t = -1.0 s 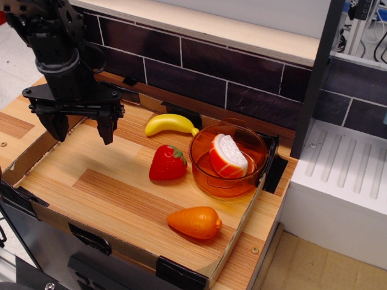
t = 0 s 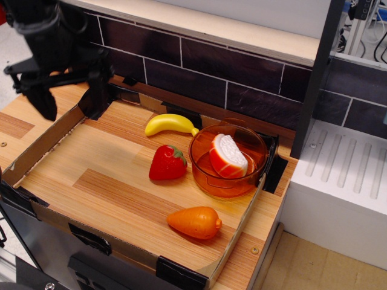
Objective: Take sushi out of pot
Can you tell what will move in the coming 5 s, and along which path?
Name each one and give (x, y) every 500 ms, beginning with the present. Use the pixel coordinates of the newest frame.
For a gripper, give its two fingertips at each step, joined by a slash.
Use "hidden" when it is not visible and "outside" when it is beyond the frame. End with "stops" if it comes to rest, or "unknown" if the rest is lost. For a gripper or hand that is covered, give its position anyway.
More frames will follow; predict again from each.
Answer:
orange and white toy sushi: (229, 156) (229, 156) (229, 156) (229, 156) (229, 156) (229, 157) (233, 158) (230, 149) (206, 119) (119, 114) (99, 145)
black robot gripper: (51, 119)/(100, 109) (91, 121)/(140, 105) (136, 130)/(183, 106) (172, 142)/(219, 121) (204, 154)/(249, 136) (215, 169)/(256, 152) (220, 173)/(252, 160) (215, 163)/(247, 149) (189, 135)/(225, 120) (101, 131)/(139, 117) (81, 157)/(116, 149)

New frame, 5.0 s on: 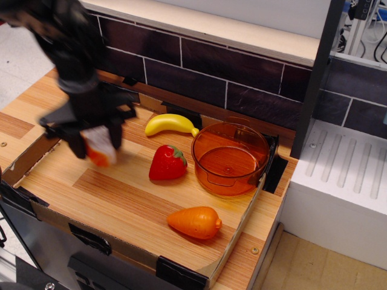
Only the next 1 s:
orange and white toy sushi: (99, 145) (111, 149) (105, 148)
black robot gripper: (81, 157)/(116, 149) (92, 158)/(129, 155) (78, 153)/(127, 144)

